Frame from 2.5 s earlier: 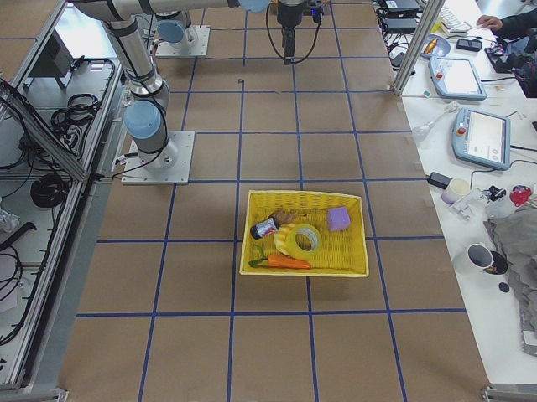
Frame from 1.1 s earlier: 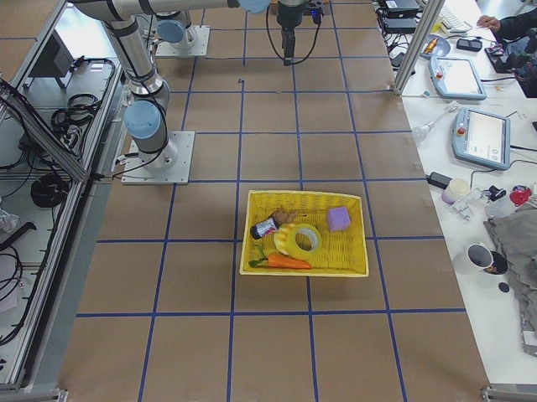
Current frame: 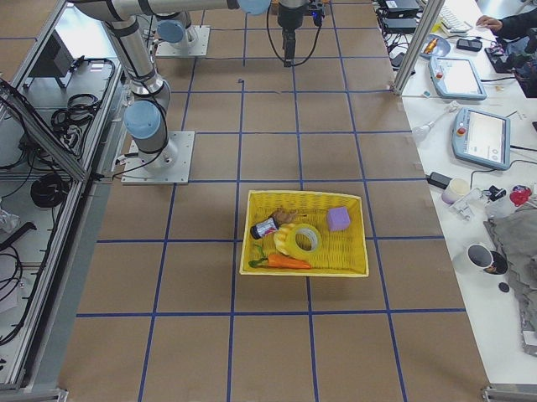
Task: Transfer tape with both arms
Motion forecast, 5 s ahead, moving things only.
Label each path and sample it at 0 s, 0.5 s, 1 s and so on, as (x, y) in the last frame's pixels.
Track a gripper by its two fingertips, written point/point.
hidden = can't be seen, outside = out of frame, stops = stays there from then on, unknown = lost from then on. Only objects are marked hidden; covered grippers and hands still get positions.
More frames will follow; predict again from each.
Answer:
yellow tape roll: (304, 241) (304, 241) (304, 241) (304, 241) (304, 241) (304, 241) (304, 241) (304, 241) (302, 244) (301, 222) (304, 167)
robot's right gripper: (286, 50)/(287, 67) (285, 51)/(286, 67) (285, 52)/(287, 68) (289, 60)/(293, 77) (296, 107)/(306, 127) (305, 179)/(318, 202) (310, 212)/(322, 235) (298, 219)/(309, 242) (292, 228)/(299, 244) (294, 219)/(296, 224) (307, 155)/(309, 159)

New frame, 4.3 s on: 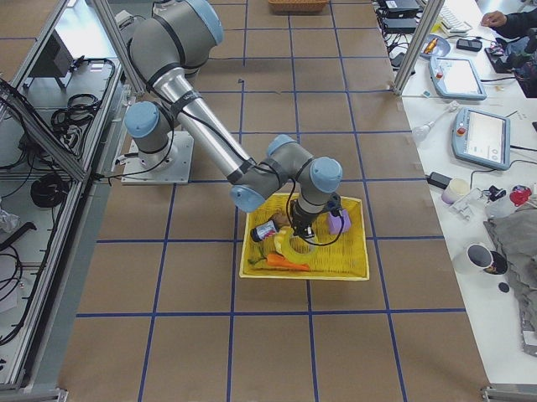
yellow tape roll: (300, 247) (303, 191) (306, 136) (306, 92) (299, 87) stops
robot's left gripper: outside outside outside outside outside outside outside outside (292, 18)/(294, 28) (295, 55)/(296, 66) (293, 72)/(293, 83)
robot's right gripper: (294, 229)/(296, 235) (299, 191)/(302, 196) (311, 114)/(312, 118) (306, 81)/(306, 84) (300, 77)/(299, 81) (297, 77)/(297, 80) (300, 65)/(298, 74) (306, 54)/(304, 70) (293, 54)/(293, 70) (284, 57)/(284, 72) (282, 58)/(284, 73)

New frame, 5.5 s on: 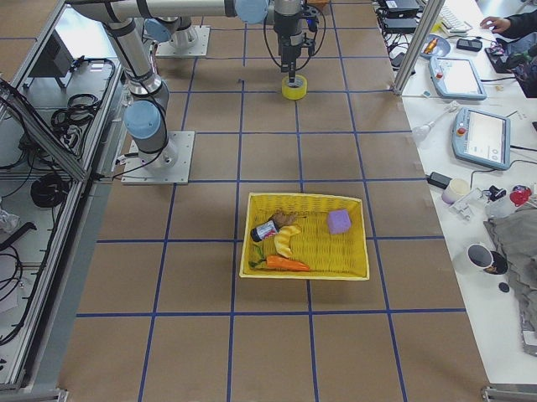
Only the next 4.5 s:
yellow tape roll: (294, 87) (302, 54) (307, 32) hidden hidden hidden hidden hidden hidden hidden
robot's left gripper: (290, 79)/(290, 83) (298, 57)/(298, 59) (306, 10)/(306, 12) outside outside outside outside outside outside outside

